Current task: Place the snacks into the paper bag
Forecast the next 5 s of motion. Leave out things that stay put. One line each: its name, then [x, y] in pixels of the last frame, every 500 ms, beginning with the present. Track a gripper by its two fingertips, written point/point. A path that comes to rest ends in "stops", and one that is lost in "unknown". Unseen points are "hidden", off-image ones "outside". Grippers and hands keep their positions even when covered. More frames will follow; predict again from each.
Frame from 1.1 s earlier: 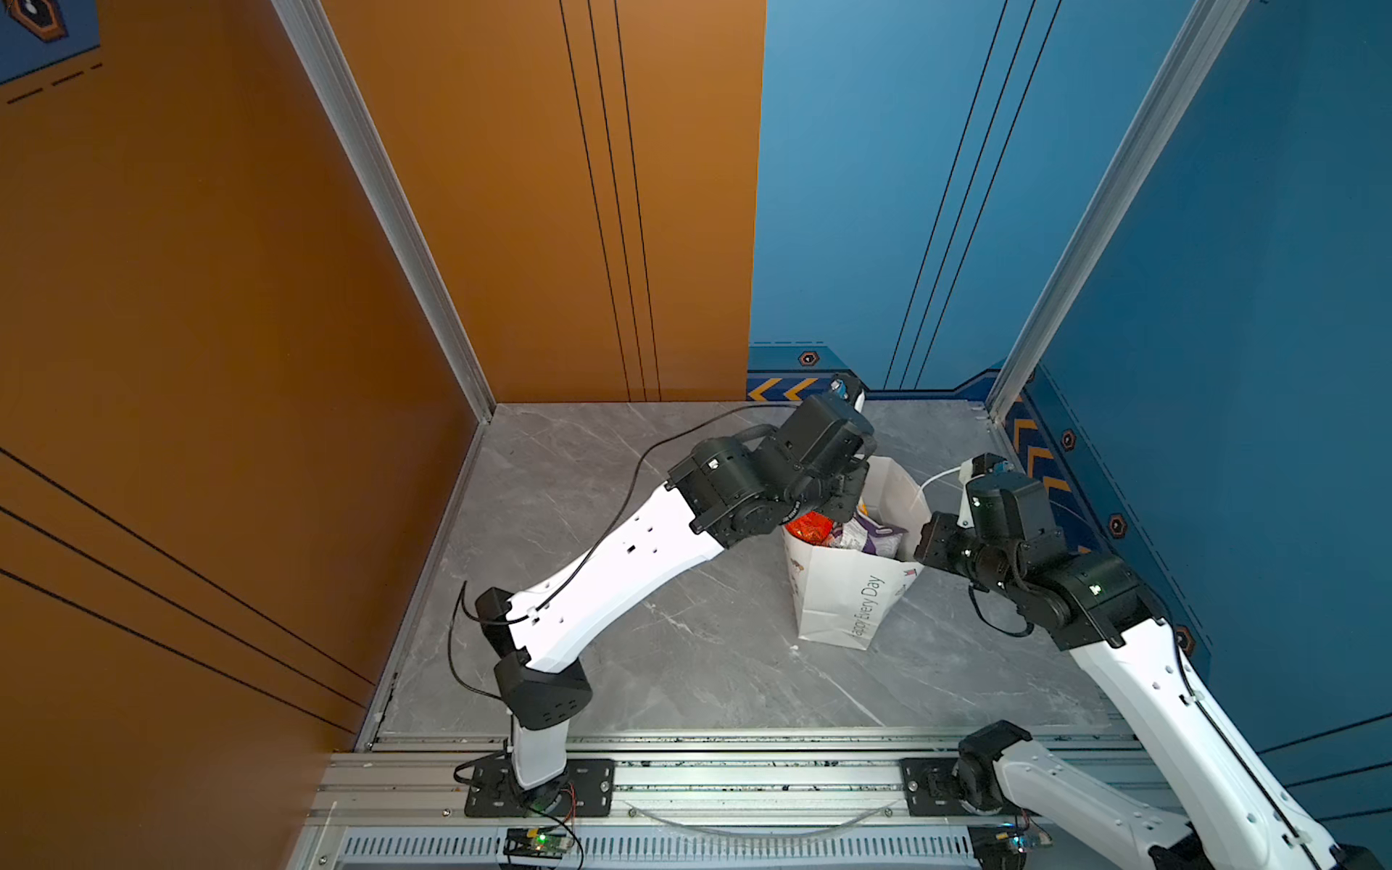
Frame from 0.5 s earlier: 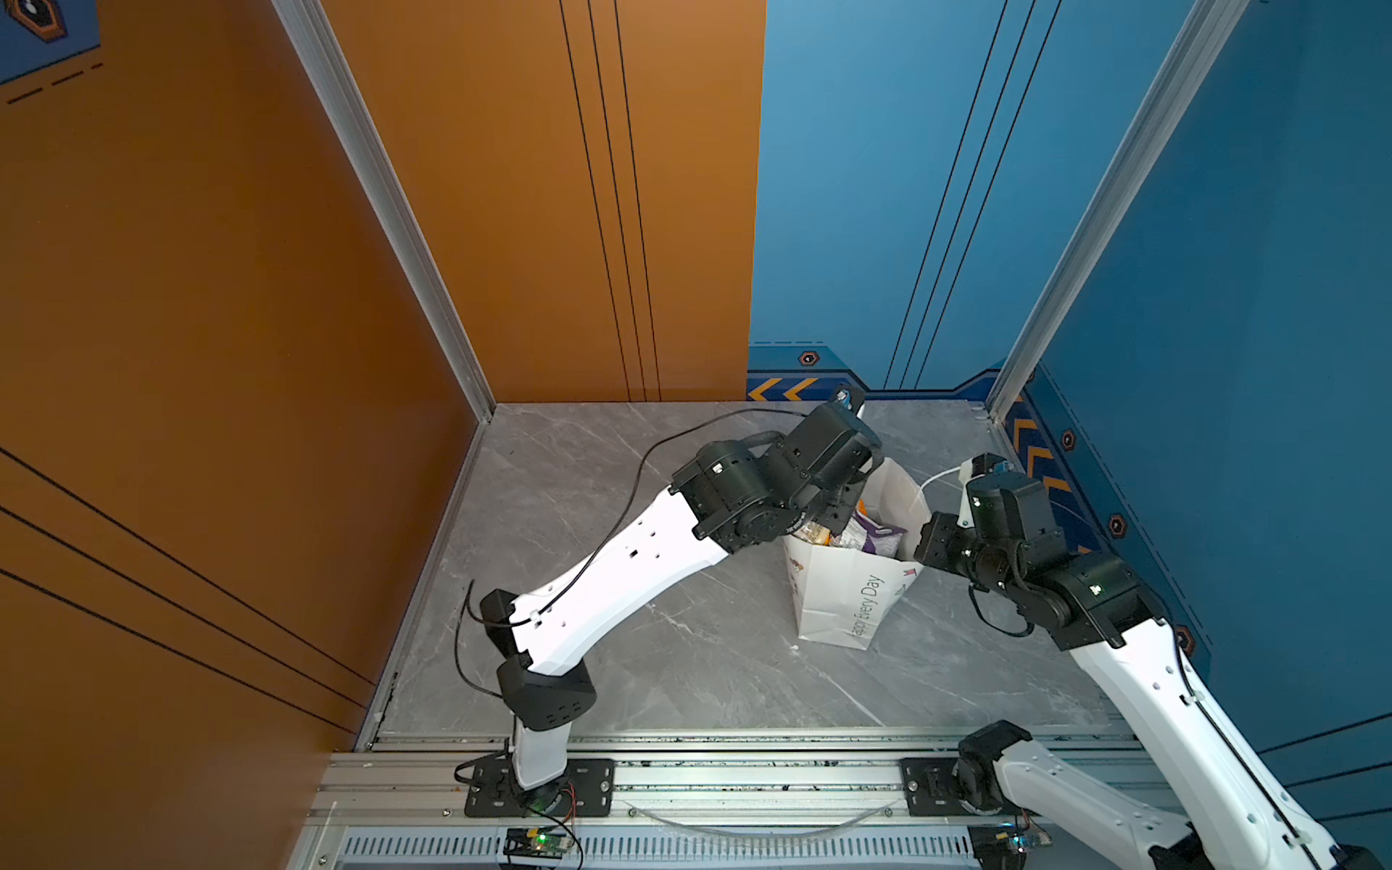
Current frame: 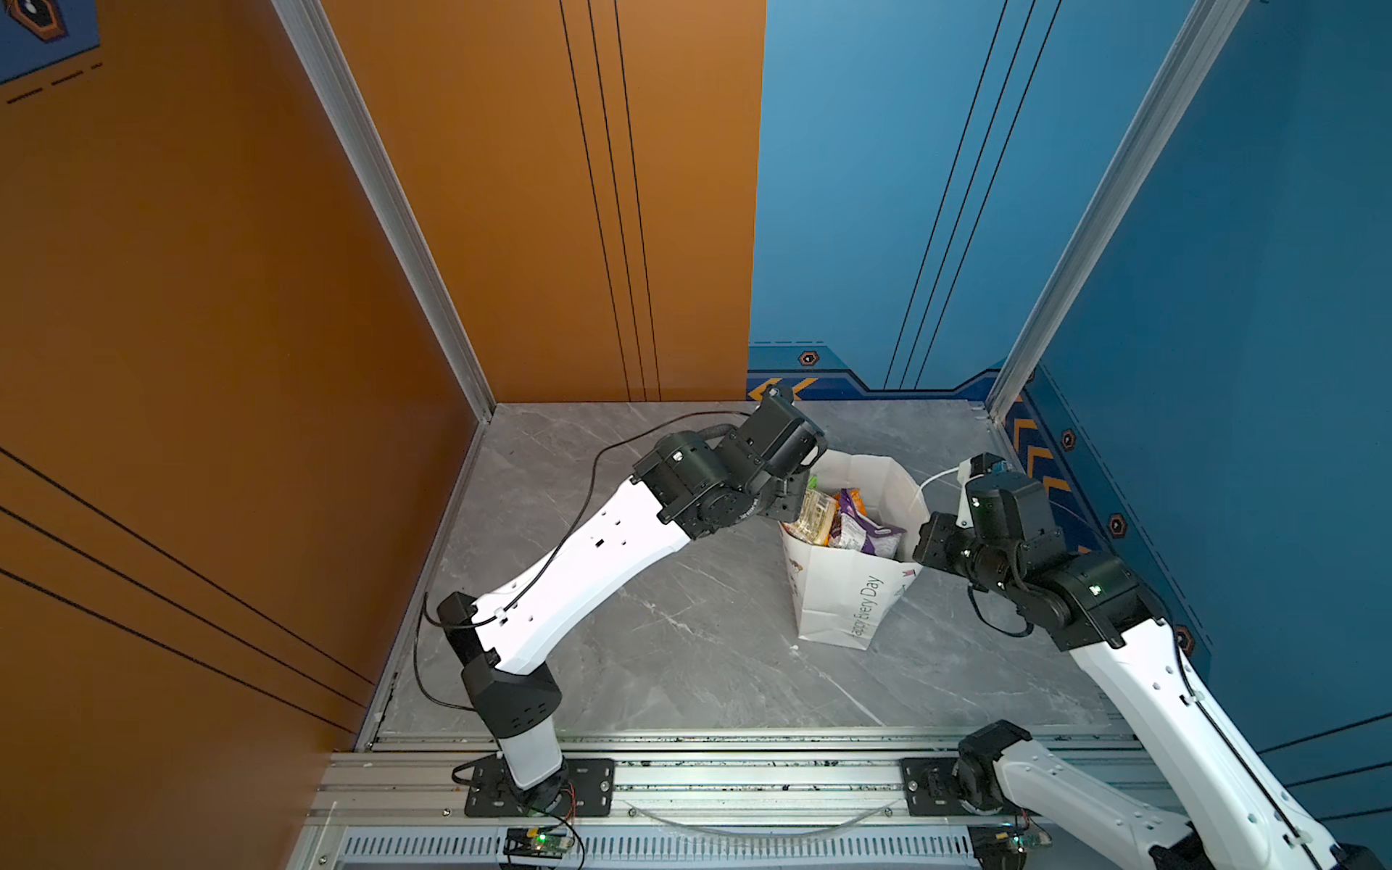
white paper bag: [853, 552] [853, 552] [857, 552] [861, 554] [866, 555] [870, 557] [863, 554] [836, 543] [790, 534] [757, 516] [744, 508]
red snack packet: hidden hidden hidden hidden hidden hidden [831, 563] [811, 553] [766, 534] [730, 508] [712, 497]
robot's left gripper: [753, 475]/[796, 486] [765, 499]/[785, 501] [812, 505]/[813, 505] [804, 520]/[805, 520] [805, 518]/[806, 518] [805, 517]/[806, 517] [802, 518]/[803, 518] [799, 494]/[800, 494] [749, 487]/[750, 487] [705, 476]/[707, 476] [684, 458]/[717, 450]
robot's right gripper: [922, 530]/[923, 531] [916, 528]/[917, 529] [895, 526]/[896, 526] [889, 525]/[891, 526] [899, 509]/[944, 512] [911, 511]/[963, 515] [920, 534]/[946, 536] [879, 513]/[880, 513] [825, 504]/[826, 504] [782, 489]/[783, 488] [767, 465]/[801, 463]

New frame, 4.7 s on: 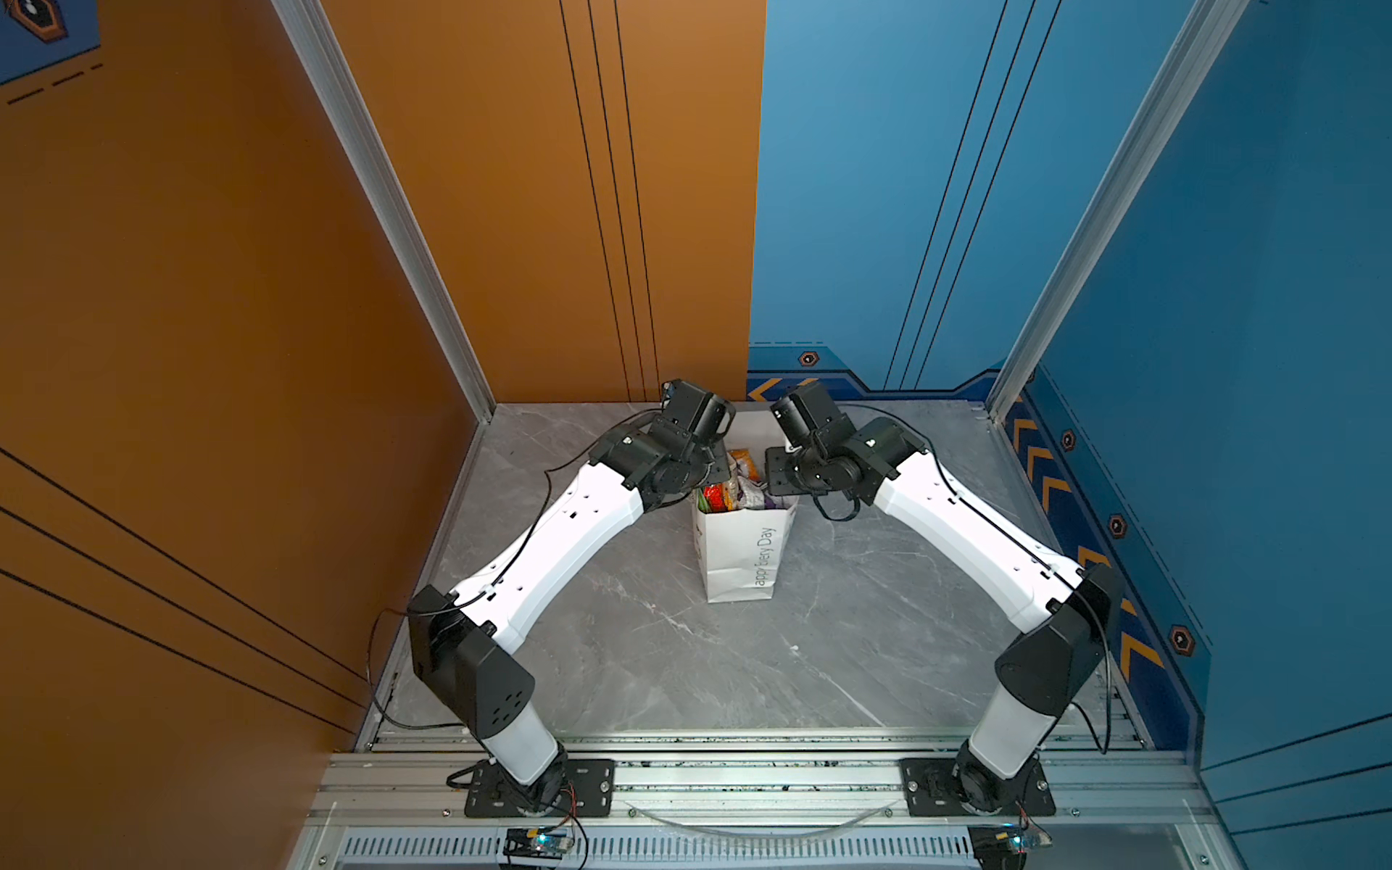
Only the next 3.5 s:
robot's left gripper: [699, 465]/[714, 462] [678, 457]/[719, 447] [652, 462]/[712, 448] [561, 518]/[625, 507] [536, 541]/[593, 535] [540, 542]/[593, 539] [535, 527]/[587, 520] [535, 528]/[587, 522]
robot's right gripper: [774, 473]/[785, 472] [772, 455]/[816, 453] [801, 457]/[864, 456] [914, 493]/[983, 499] [922, 533]/[983, 543] [911, 528]/[968, 534] stops

